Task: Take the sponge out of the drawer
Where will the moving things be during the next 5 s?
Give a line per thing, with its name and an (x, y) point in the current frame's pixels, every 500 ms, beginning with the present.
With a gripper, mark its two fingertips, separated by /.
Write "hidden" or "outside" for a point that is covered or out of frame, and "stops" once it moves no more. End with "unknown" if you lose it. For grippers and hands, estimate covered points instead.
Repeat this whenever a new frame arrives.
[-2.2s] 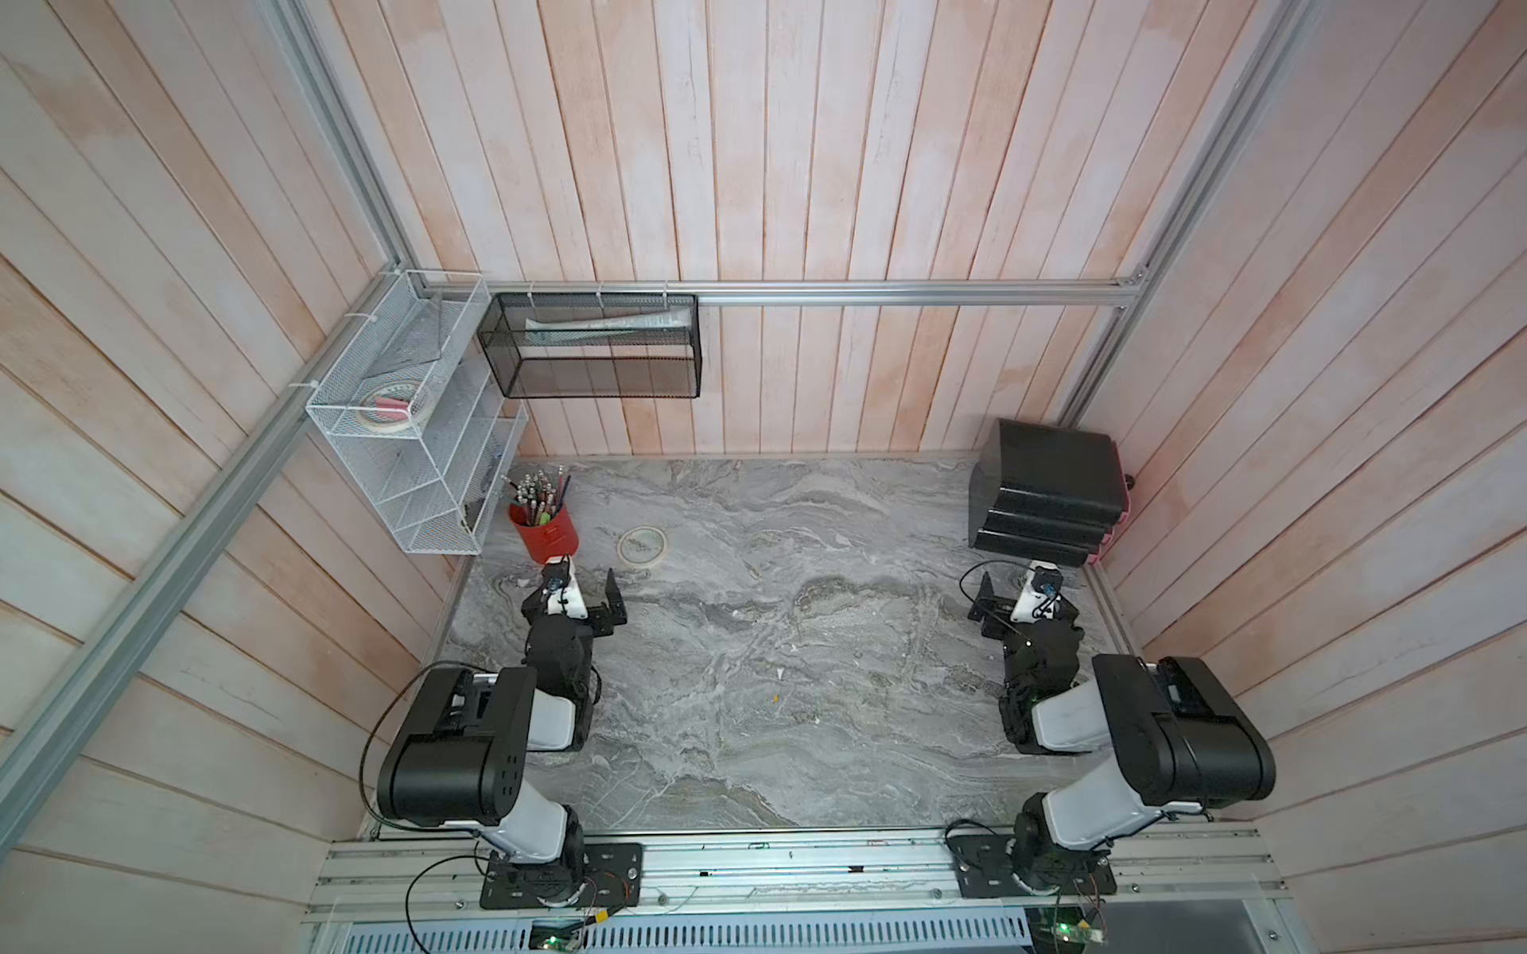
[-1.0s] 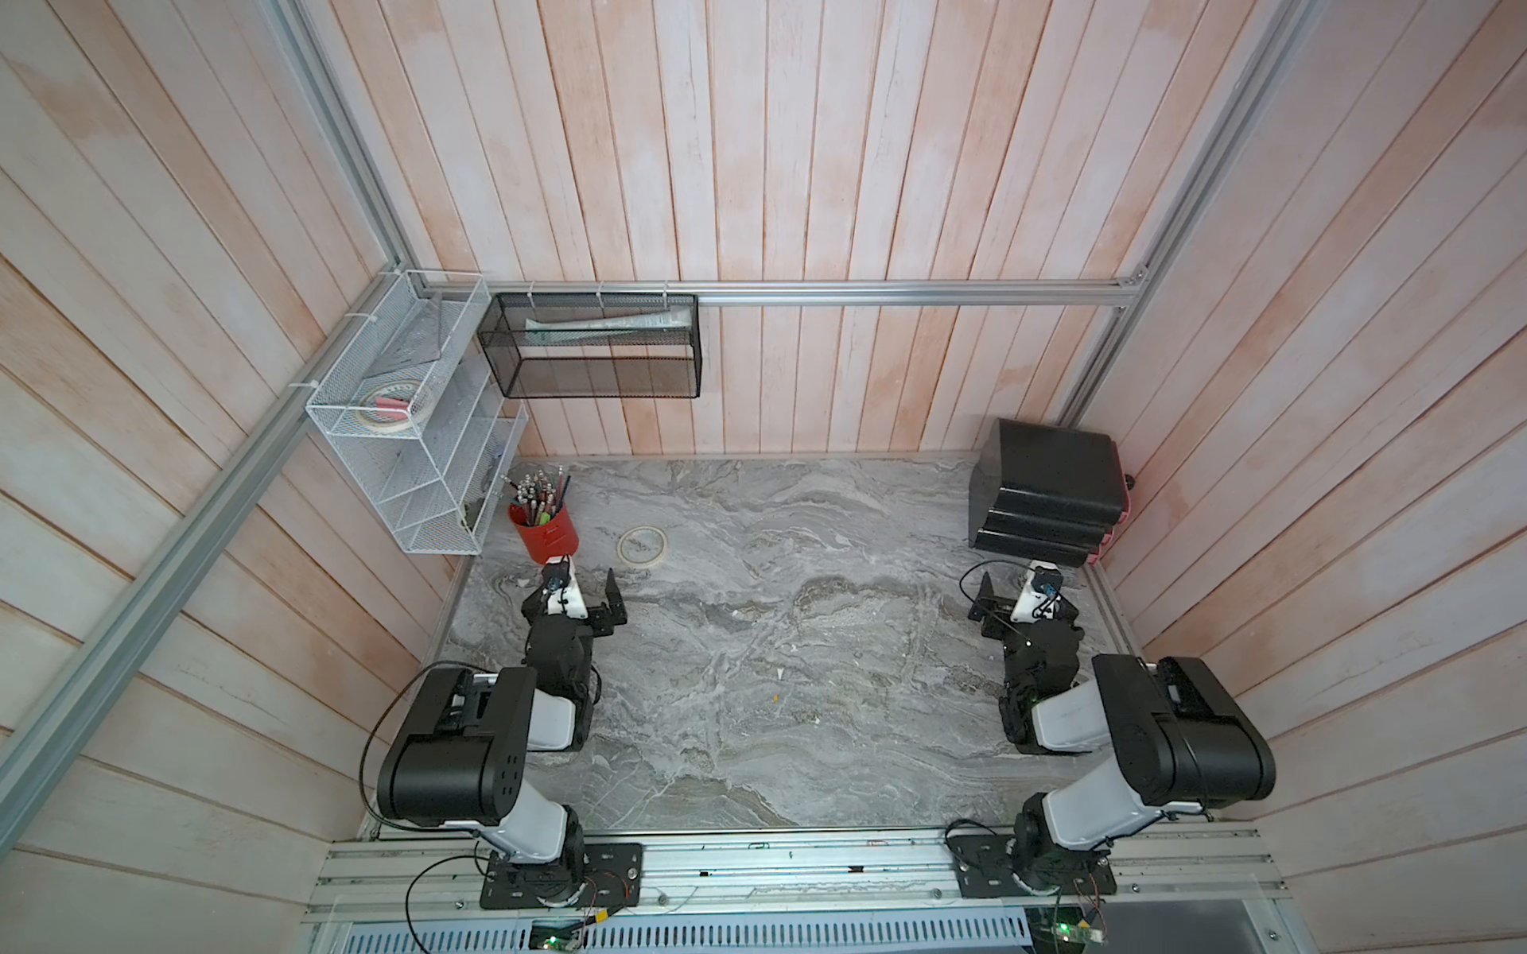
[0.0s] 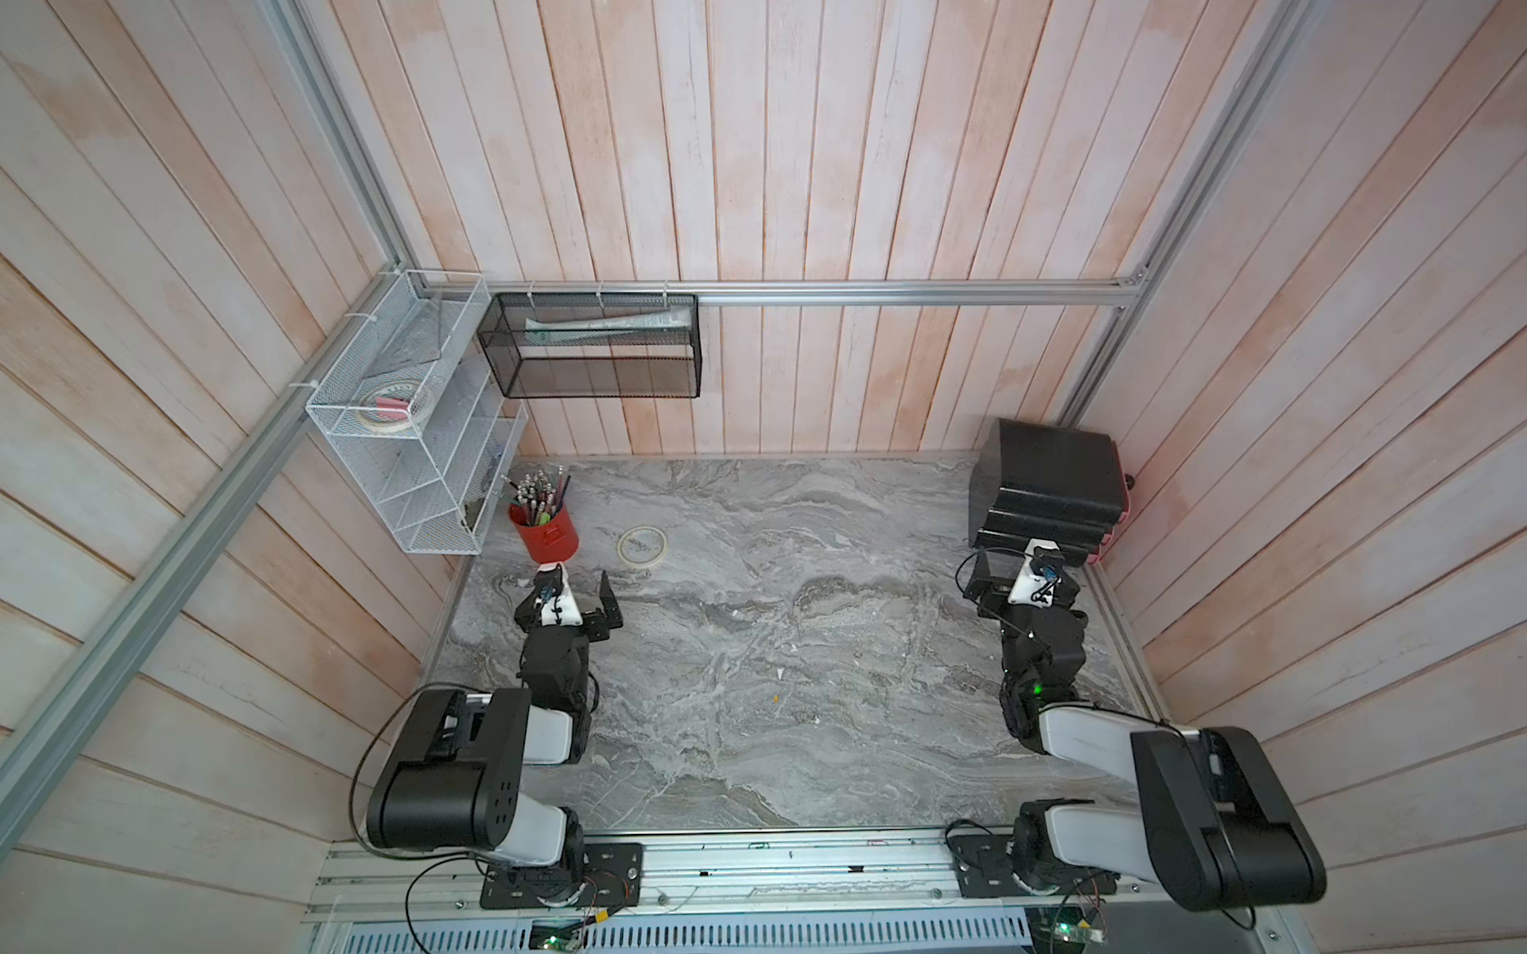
robot's left gripper: (544, 584)/(603, 574) (546, 589)/(605, 579) (554, 532)/(615, 524) (677, 557)/(714, 551) (714, 557)/(731, 561) (715, 514)/(746, 512) (680, 517)/(729, 511) (674, 531)/(723, 525) (672, 538)/(721, 533) stops
robot's right gripper: (983, 550)/(1046, 559) (983, 544)/(1047, 554) (972, 509)/(1026, 523) (877, 544)/(910, 552) (880, 541)/(909, 551) (939, 517)/(986, 537) (1056, 509)/(1115, 543) (1136, 494)/(1188, 529) (1118, 459)/(1157, 485) (1094, 480)/(1127, 501) (1078, 464)/(1110, 481)

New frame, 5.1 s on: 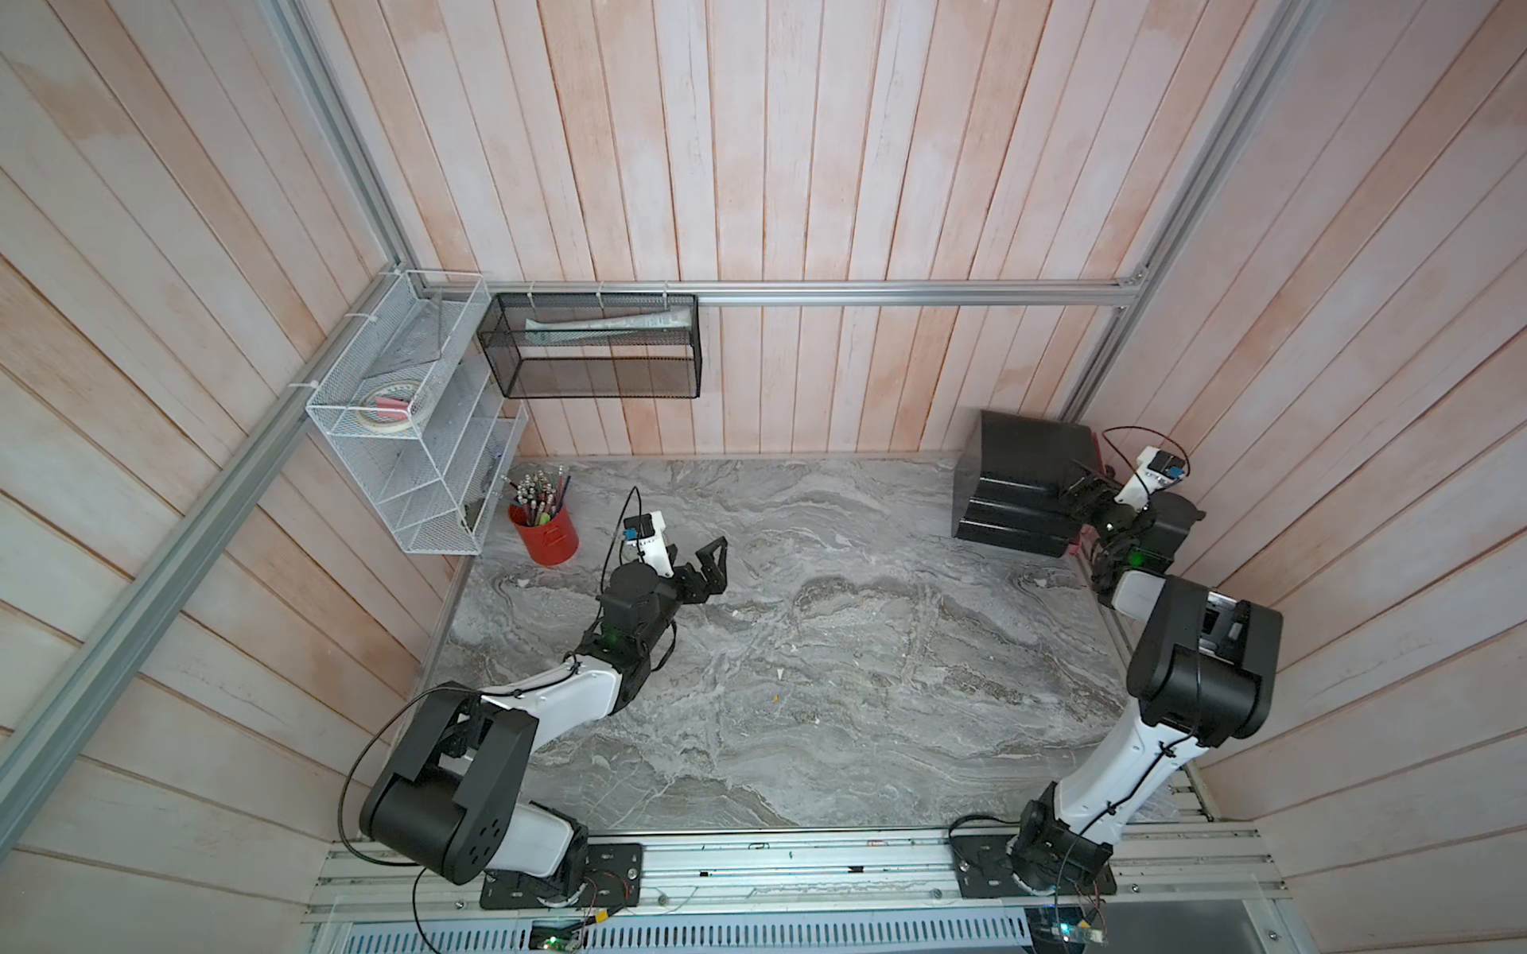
black drawer cabinet: (1028, 482) (993, 475) (958, 469) (923, 463) (923, 463) (923, 463) (923, 463) (923, 463) (923, 463) (916, 461) (854, 475)
pink drawer: (1045, 467) (1010, 464) (975, 461) (940, 458) (940, 458) (940, 458) (940, 458) (940, 458) (940, 458) (933, 456) (872, 467)
beige sponge: hidden hidden hidden (947, 470) (947, 470) (947, 470) (947, 470) (947, 470) (947, 470) (942, 467) (883, 475)
robot's left gripper: (676, 547)/(724, 541) (692, 530)/(739, 525) (714, 508)/(760, 508) (717, 514)/(762, 514) (697, 509)/(743, 506) (694, 512)/(739, 509) (696, 517)/(740, 514) (685, 514)/(729, 510) stops
robot's right gripper: (1064, 461)/(1095, 477) (943, 458)/(979, 462) (977, 416)/(1016, 425) (937, 414)/(965, 413) (864, 439)/(888, 424) (921, 428)/(959, 421) (940, 413)/(970, 410) (840, 444)/(862, 425) (922, 424)/(952, 417) (947, 422)/(971, 422) (878, 434)/(899, 421)

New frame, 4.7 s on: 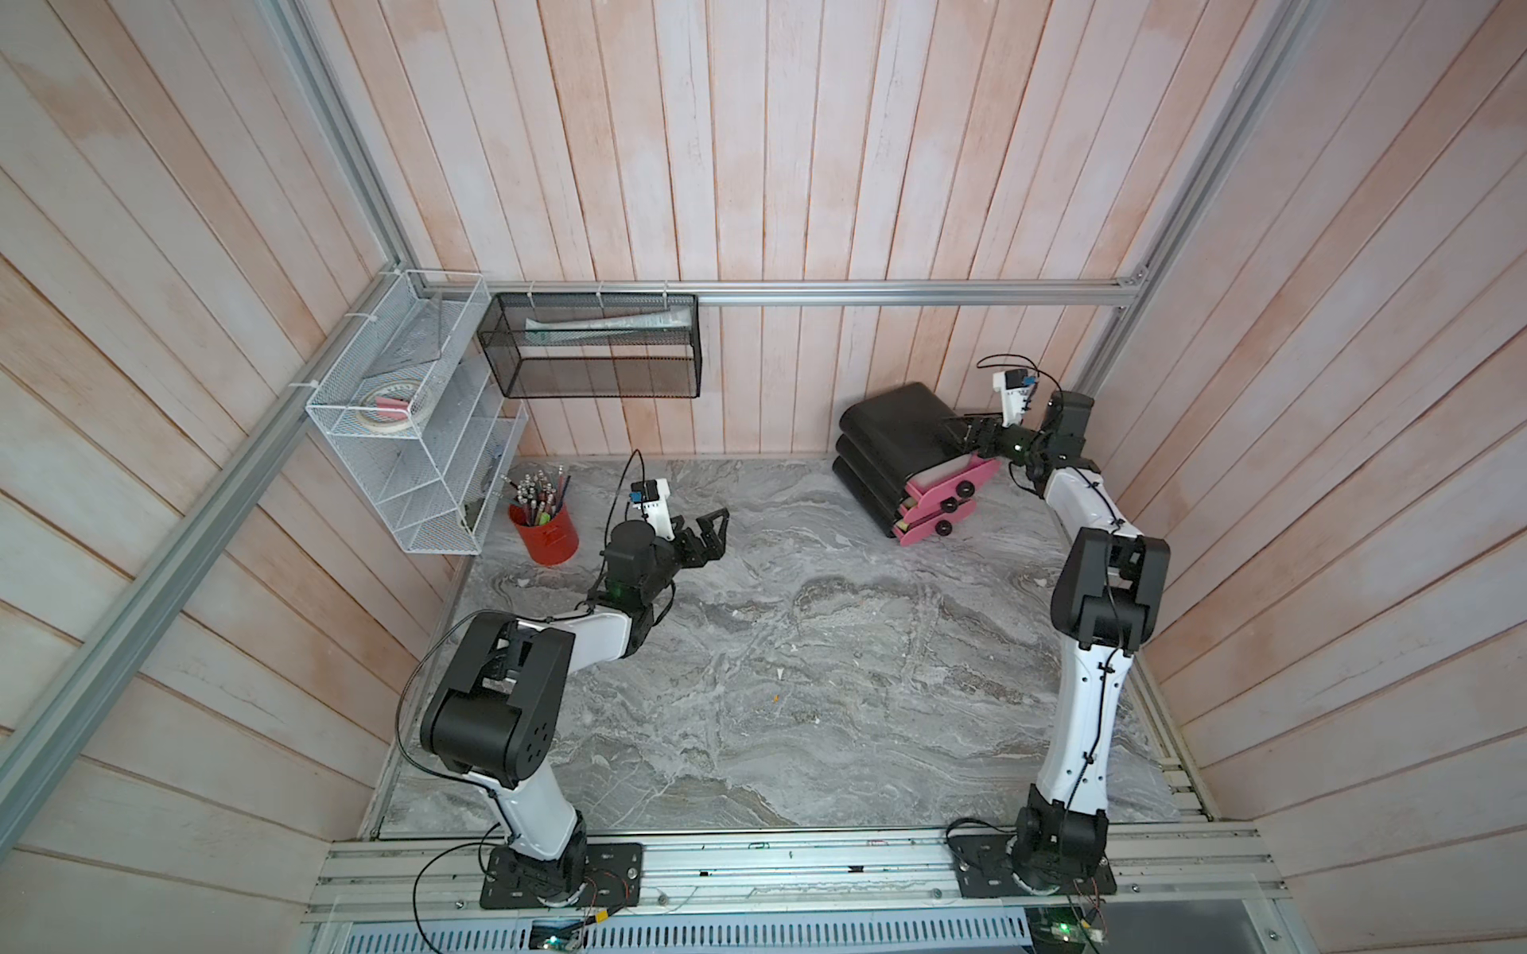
black drawer cabinet: (911, 460) (816, 484) (785, 508) (783, 510) (783, 510) (780, 509) (784, 508) stops
pink drawer: (928, 456) (835, 475) (804, 498) (802, 498) (802, 498) (799, 497) (820, 503) (825, 498) stops
beige sponge: (938, 465) (847, 482) (816, 506) (816, 506) (816, 506) hidden (845, 513) hidden hidden hidden hidden
robot's left gripper: (684, 518)/(726, 513) (681, 500)/(723, 496) (674, 477)/(711, 476) (660, 463)/(697, 459) (654, 470)/(694, 463) (662, 476)/(703, 472) (668, 482)/(710, 479) (675, 483)/(717, 481) (676, 483)/(717, 482) (660, 475)/(701, 471) (677, 469)/(716, 469)
robot's right gripper: (935, 422)/(958, 419) (836, 449)/(854, 432) (804, 475)/(821, 452) (906, 452)/(947, 455) (893, 536)/(936, 548) (839, 534)/(881, 542) (856, 537)/(900, 545) (879, 527)/(925, 538) (876, 525)/(923, 527) (916, 516)/(962, 532) (862, 411)/(892, 415)

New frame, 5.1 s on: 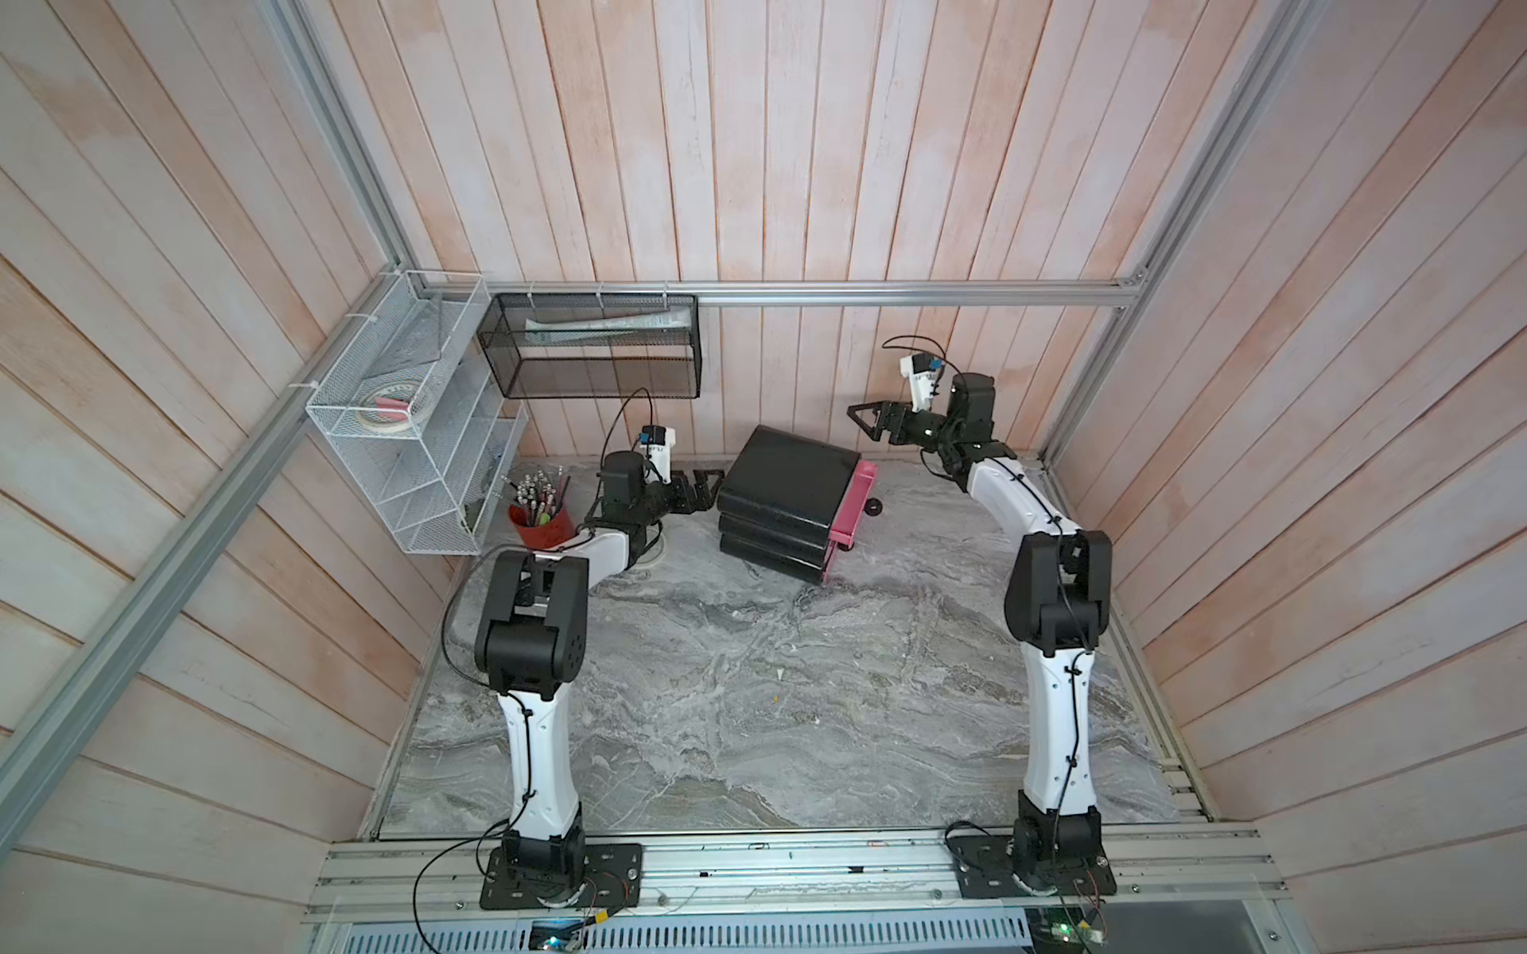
black drawer cabinet: (790, 501) (785, 506) (795, 543) (800, 564) stops
pink drawer: (816, 491) (814, 496) (827, 529) (835, 546) stops
robot's left gripper: (683, 472)/(722, 473) (687, 502)/(725, 505) (693, 530)/(732, 537) (691, 540)/(733, 545) (673, 514)/(720, 518) (667, 495)/(715, 499) (634, 457)/(684, 452) (674, 474)/(719, 477) (697, 483)/(743, 487) (704, 517)/(748, 525) (713, 530)/(759, 541)
robot's right gripper: (846, 409)/(870, 409) (810, 444)/(812, 440) (789, 482)/(797, 468) (796, 491)/(814, 478) (872, 461)/(909, 452) (873, 473)/(912, 468) (881, 425)/(921, 427) (886, 486)/(930, 480) (891, 498)/(934, 500) (894, 519)/(935, 520) (912, 546)/(934, 551)

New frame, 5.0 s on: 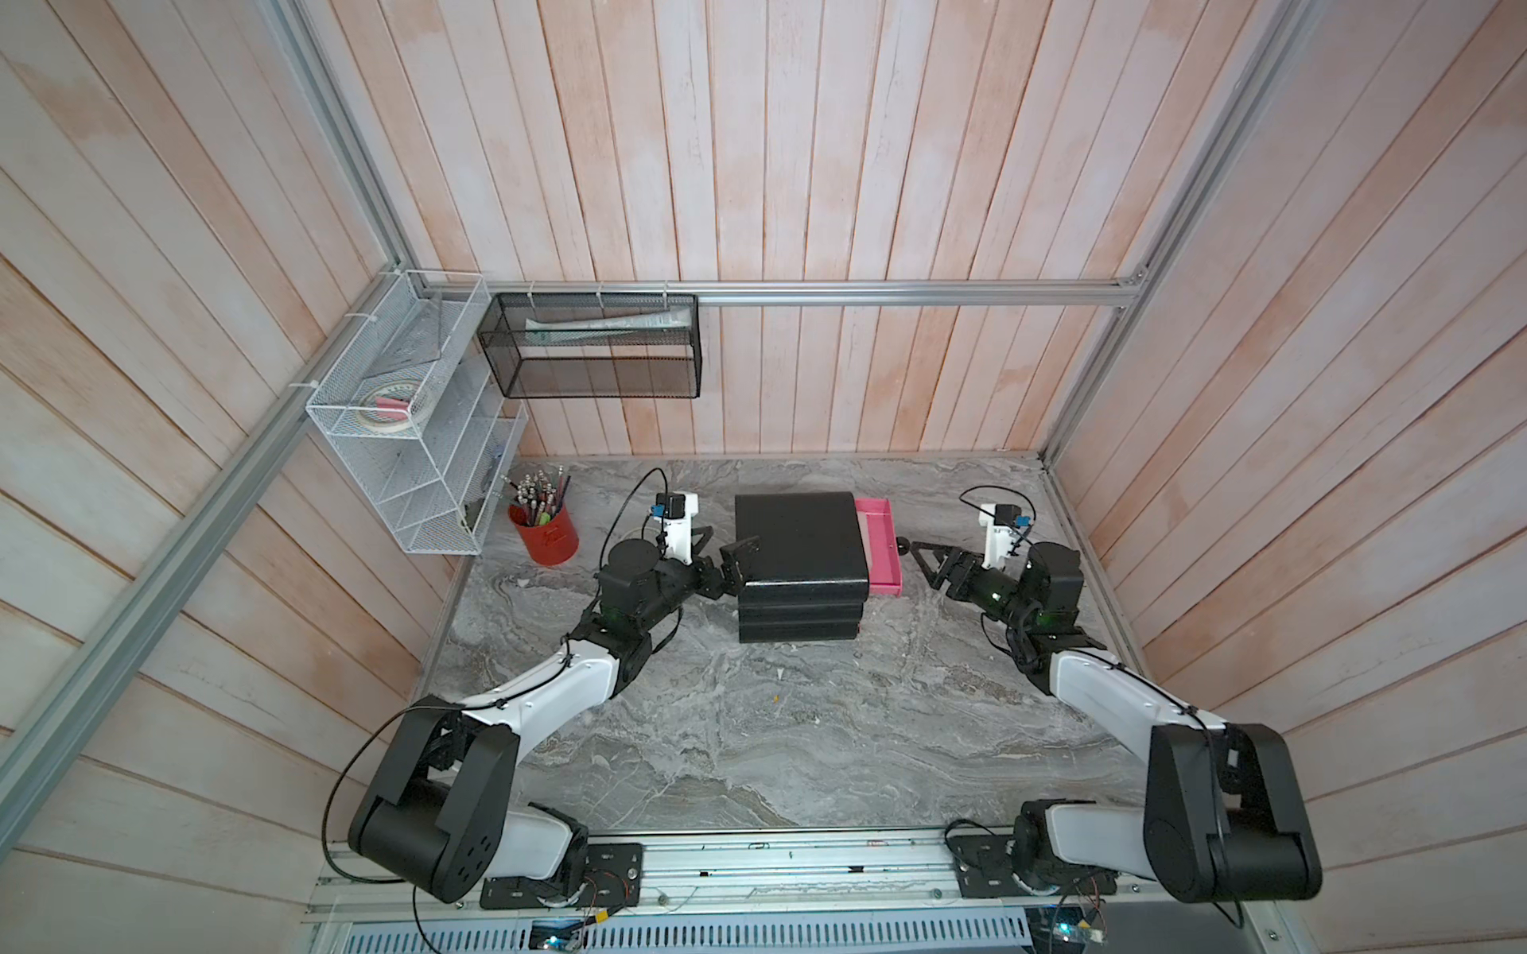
robot's left gripper: (713, 530)/(759, 541) (711, 539)/(756, 551) (706, 544)/(751, 558) (706, 549)/(751, 562) (706, 553)/(751, 566) (705, 566)/(749, 577) stops
robot's right gripper: (912, 546)/(934, 551) (898, 548)/(909, 553) (892, 547)/(895, 552) (896, 537)/(899, 541) (897, 537)/(898, 540) (915, 534)/(920, 536) (901, 546)/(906, 552) (896, 538)/(897, 543) (887, 540)/(887, 545) (905, 542)/(905, 546) (926, 544)/(927, 548)

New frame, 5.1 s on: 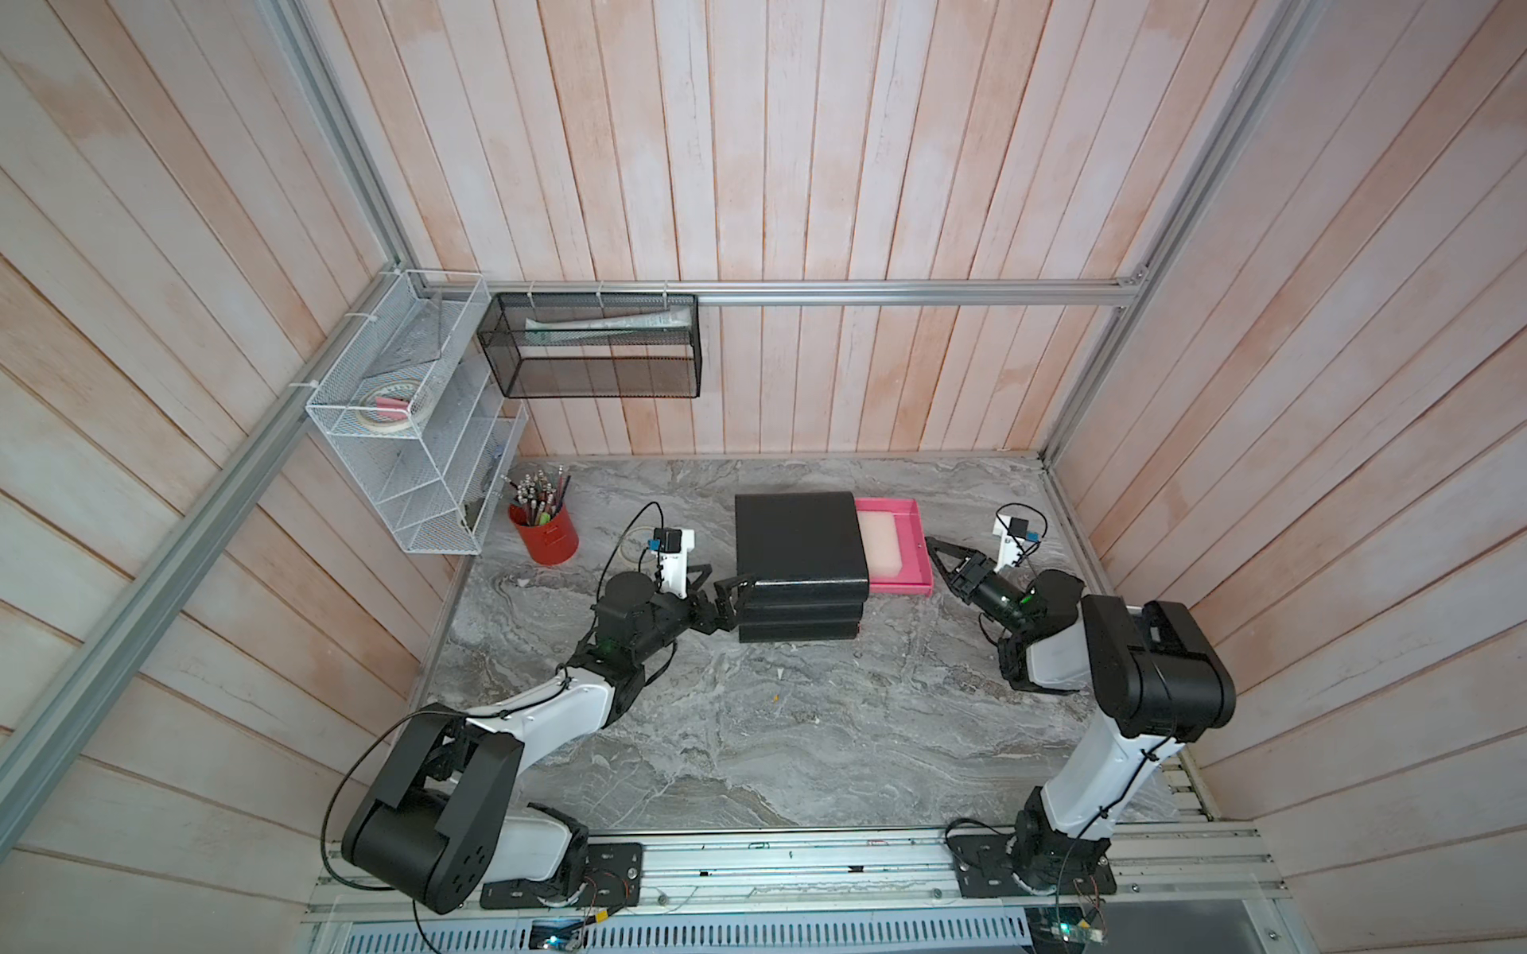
beige sponge: (878, 544) (885, 544) (900, 544) (910, 552) (916, 556) (917, 556) (919, 556) (916, 549) (902, 513) (878, 506) (864, 510)
green sponge: hidden hidden (859, 544) (868, 547) (873, 549) (874, 549) (875, 549) (876, 549) (898, 549) (921, 558) (921, 558)
robot's left gripper: (712, 568)/(754, 579) (712, 568)/(754, 579) (712, 568)/(754, 579) (712, 568)/(754, 579) (712, 568)/(754, 579) (712, 569)/(754, 580) (710, 566)/(752, 580) (710, 566)/(752, 580) (699, 554)/(743, 572) (783, 541)/(832, 583) (818, 533)/(871, 578)
robot's right gripper: (927, 543)/(928, 548) (936, 543)/(939, 548) (949, 543)/(952, 549) (951, 547)/(956, 557) (964, 525)/(978, 536) (906, 521)/(929, 523) (894, 545)/(917, 544) (903, 536)/(904, 536) (925, 472)/(926, 472) (876, 495)/(876, 495) (875, 504)/(874, 505)

